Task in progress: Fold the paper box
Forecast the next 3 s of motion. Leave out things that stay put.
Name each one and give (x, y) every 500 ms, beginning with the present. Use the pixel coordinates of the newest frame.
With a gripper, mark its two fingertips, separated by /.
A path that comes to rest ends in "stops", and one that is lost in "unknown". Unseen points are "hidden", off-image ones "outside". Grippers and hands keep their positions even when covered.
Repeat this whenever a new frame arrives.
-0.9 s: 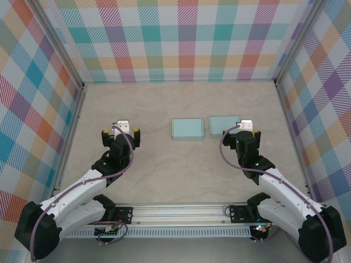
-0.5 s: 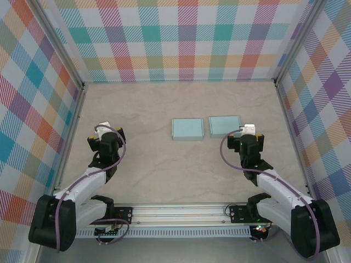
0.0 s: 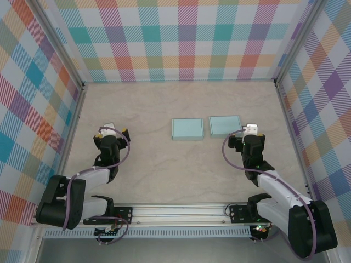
robot's left gripper: (102, 134)/(122, 130) (113, 134)/(132, 133) (113, 129)/(130, 128) stops
robot's right gripper: (235, 134)/(255, 134) (234, 134)/(254, 135) (230, 132)/(250, 131) (230, 130)/(249, 128) (235, 123)/(254, 124) stops

